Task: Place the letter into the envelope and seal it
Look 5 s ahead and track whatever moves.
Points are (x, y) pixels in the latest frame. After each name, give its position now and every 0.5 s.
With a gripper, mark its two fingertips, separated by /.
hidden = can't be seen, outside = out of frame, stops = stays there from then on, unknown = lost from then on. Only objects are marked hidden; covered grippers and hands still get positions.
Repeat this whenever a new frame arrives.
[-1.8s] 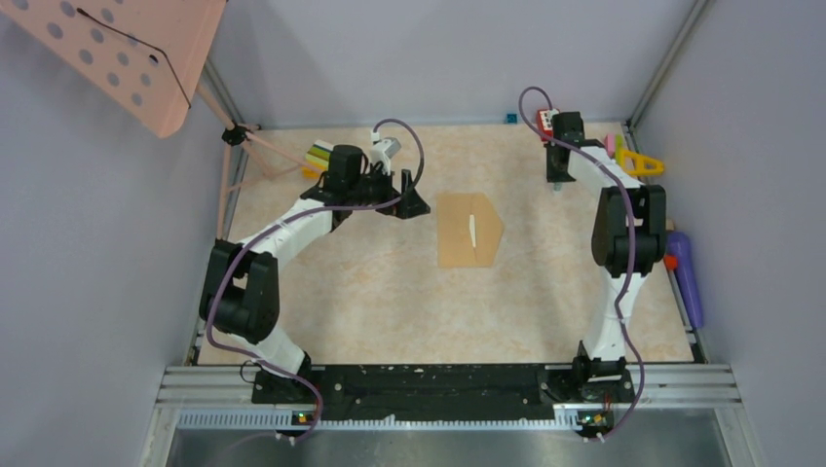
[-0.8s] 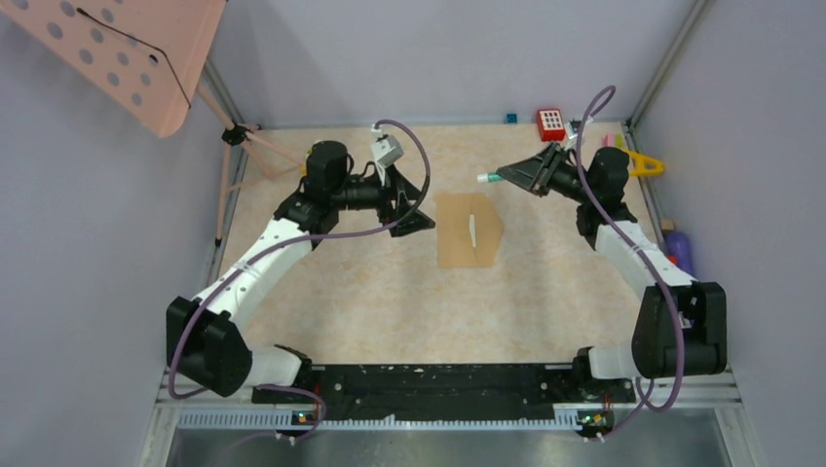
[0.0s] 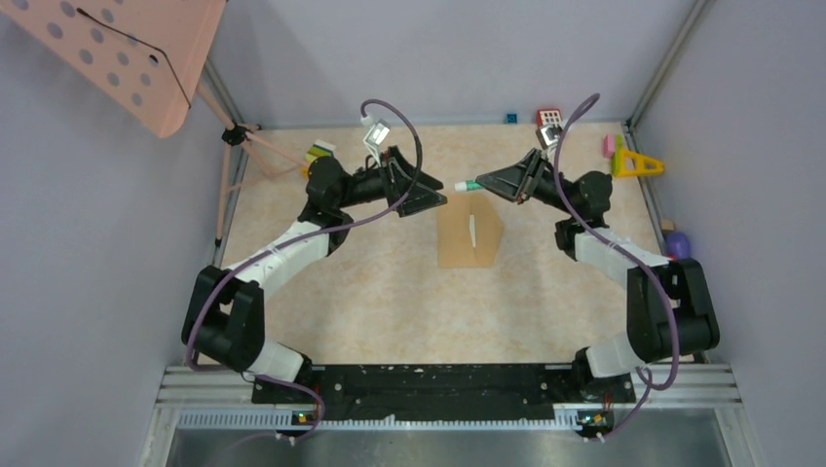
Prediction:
green and white glue stick: (472, 186) (466, 188) (466, 192) (465, 194) (465, 198) (461, 205) (461, 205) (461, 205) (463, 204) (475, 195) (486, 187)
white glue cap: (460, 187) (453, 190) (453, 193) (452, 195) (453, 198) (448, 205) (448, 205) (448, 205) (445, 203) (427, 188) (412, 175)
robot's left gripper: (443, 184)/(447, 197) (453, 193)/(455, 202) (453, 194)/(455, 200) (453, 196)/(454, 198) (454, 199)/(455, 201) (448, 205)/(449, 208) (447, 206)/(448, 209) (448, 205)/(449, 208) (447, 205)/(447, 208) (437, 198)/(438, 202) (405, 177)/(409, 181)
robot's right gripper: (476, 177)/(476, 178) (470, 180)/(470, 181) (470, 185)/(470, 185) (468, 186)/(468, 186) (465, 190)/(466, 190) (465, 204)/(466, 201) (468, 206)/(468, 204) (468, 204)/(468, 203) (470, 204)/(470, 203) (481, 198)/(481, 197) (493, 188)/(496, 187)

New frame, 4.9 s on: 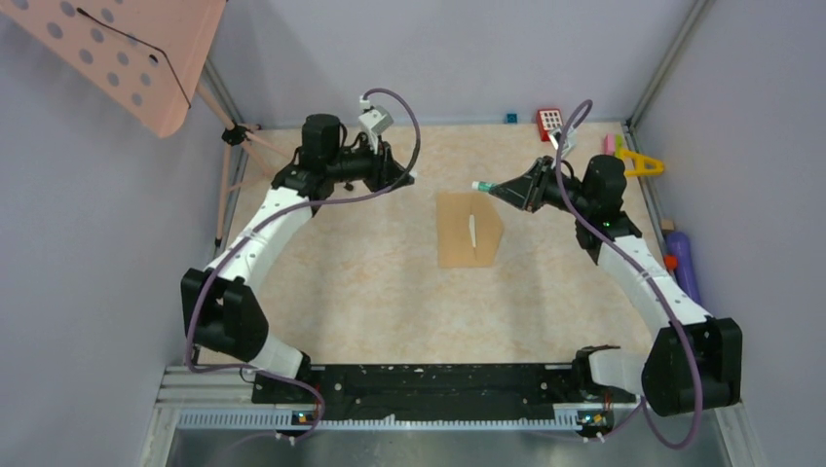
green and white glue stick: (485, 187) (487, 187) (489, 186) (490, 186) (491, 186) (481, 198) (467, 217) (460, 227) stops
white glue cap: (412, 175) hidden hidden hidden (369, 221) (369, 221) (369, 221) (369, 221) hidden hidden hidden
robot's left gripper: (410, 175)/(414, 180) (372, 208)/(377, 212) (364, 223)/(369, 228) (365, 221)/(372, 228) (364, 202)/(388, 222) (406, 166)/(423, 199) (443, 196)/(451, 228) (455, 218)/(460, 238) (457, 226)/(460, 241) (457, 231)/(458, 236) (458, 234)/(459, 238)
robot's right gripper: (492, 189)/(494, 187) (496, 188)/(499, 187) (497, 187)/(500, 186) (497, 187)/(500, 186) (499, 187)/(501, 185) (489, 194)/(491, 192) (469, 216)/(469, 215) (462, 229)/(462, 227) stops

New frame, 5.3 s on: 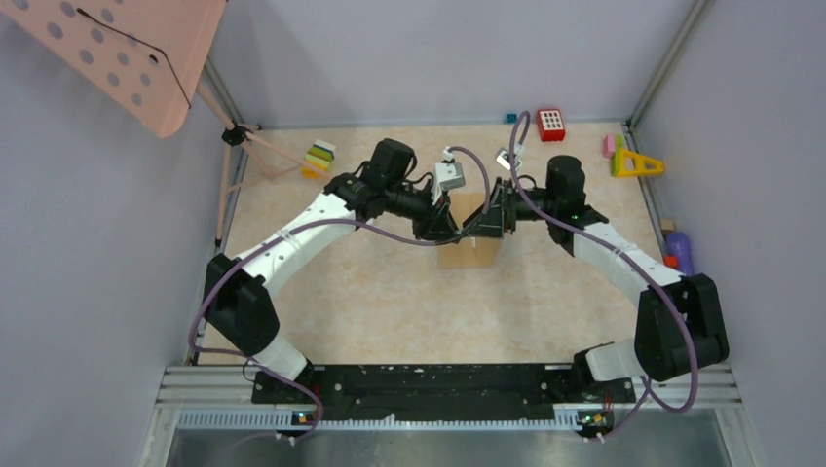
green and white glue stick: (460, 232) (466, 248) (467, 256) (467, 257) (467, 257) (466, 256) (465, 255) (463, 249) (462, 245) (467, 254) (468, 261)
robot's left gripper: (459, 234)/(459, 239) (459, 250)/(459, 255) (460, 257)/(460, 262) (460, 259)/(460, 263) (460, 260)/(460, 264) (460, 260)/(460, 264) (459, 261)/(459, 264) (453, 248)/(454, 253) (453, 242)/(454, 247) (460, 257)/(460, 262) (461, 265)/(461, 269)
robot's right gripper: (461, 231)/(462, 224) (480, 255)/(482, 227) (481, 265)/(479, 246) (478, 264)/(477, 250) (476, 259)/(476, 253) (476, 263)/(475, 250) (475, 260)/(474, 253) (469, 248)/(469, 244) (472, 243)/(472, 239) (486, 269)/(485, 244) (478, 276)/(476, 259)

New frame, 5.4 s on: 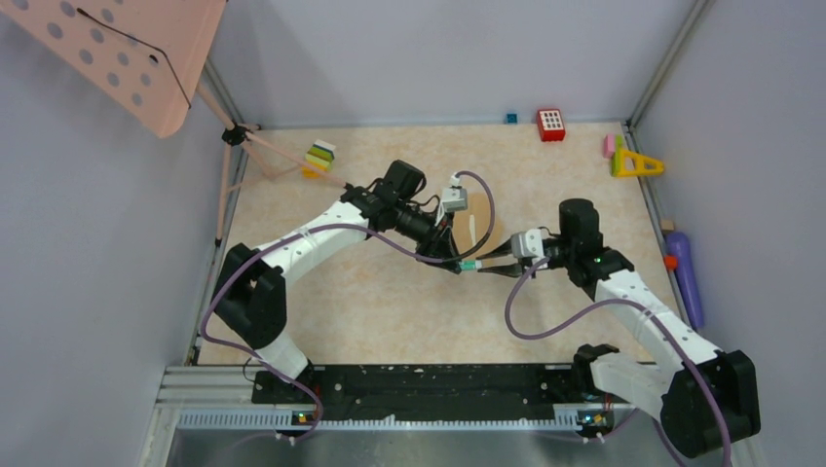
green and white glue stick: (469, 266) (467, 263) (462, 245) (462, 246) (467, 260) (468, 267) (467, 268) (466, 267) (465, 260) (464, 253) (465, 262)
robot's left gripper: (461, 265)/(461, 269) (458, 260)/(458, 265) (453, 246)/(454, 251) (455, 248)/(456, 253) (460, 262)/(460, 267) (460, 268)/(460, 272) (460, 268)/(460, 273) (459, 269)/(459, 273) (457, 253)/(458, 258) (455, 249)/(456, 255) (457, 261)/(458, 266)
robot's right gripper: (477, 268)/(476, 260) (474, 265)/(474, 259) (469, 246)/(469, 244) (483, 256)/(483, 240) (482, 269)/(480, 249) (478, 270)/(476, 255) (478, 271)/(477, 259) (477, 271)/(476, 264) (478, 254)/(478, 250) (488, 256)/(485, 250) (495, 270)/(497, 248)

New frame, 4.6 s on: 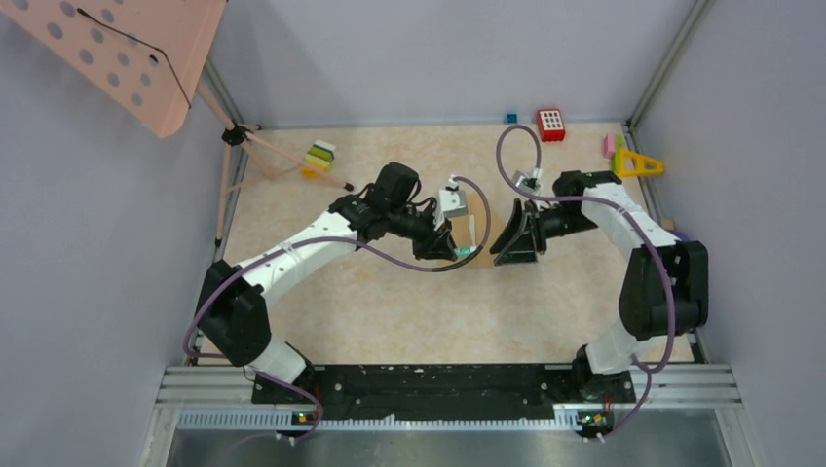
green and white glue stick: (463, 252) (466, 265) (467, 275) (467, 274) (466, 272) (465, 272) (463, 267) (461, 253) (463, 259) (465, 267) (465, 268)
robot's left gripper: (456, 251)/(457, 257) (458, 264)/(458, 269) (459, 275)/(459, 279) (459, 274)/(459, 278) (459, 272)/(459, 277) (459, 272)/(459, 276) (454, 264)/(455, 269) (453, 251)/(454, 256) (456, 258)/(457, 263) (458, 266)/(457, 271) (457, 267)/(457, 272)
robot's right gripper: (493, 261)/(490, 251) (495, 262)/(498, 237) (489, 282)/(485, 258) (478, 277)/(475, 258) (477, 275)/(475, 262) (476, 274)/(475, 266) (470, 265)/(470, 258) (467, 253)/(467, 245) (479, 270)/(478, 246) (478, 272)/(477, 253) (475, 275)/(473, 259)

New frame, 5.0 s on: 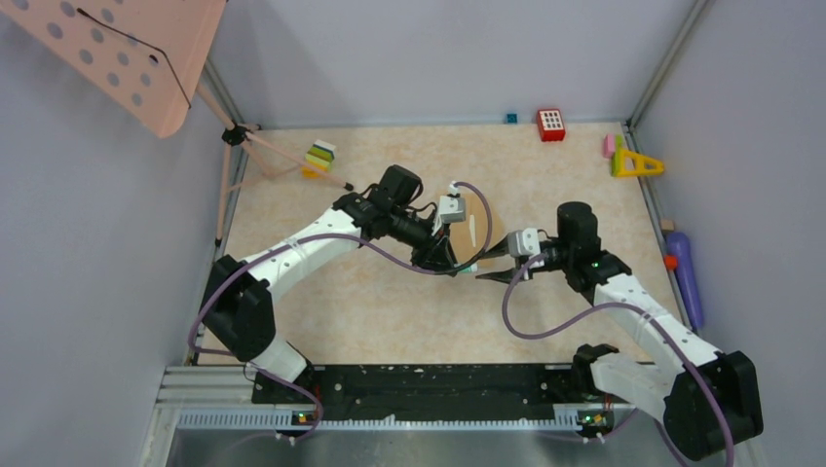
robot's left gripper: (457, 267)/(457, 272) (456, 265)/(456, 270) (450, 253)/(451, 258) (451, 248)/(451, 254) (457, 266)/(457, 271) (459, 272)/(459, 277) (459, 273)/(459, 277) (459, 274)/(458, 278) (458, 274)/(458, 279) (457, 270)/(457, 275) (452, 255)/(453, 260)
robot's right gripper: (475, 275)/(473, 259) (474, 269)/(473, 261) (467, 255)/(467, 252) (473, 256)/(473, 250) (483, 273)/(481, 249) (476, 280)/(473, 262) (477, 277)/(475, 265) (477, 280)/(475, 266) (476, 278)/(475, 269) (475, 274)/(475, 268) (472, 257)/(473, 254)

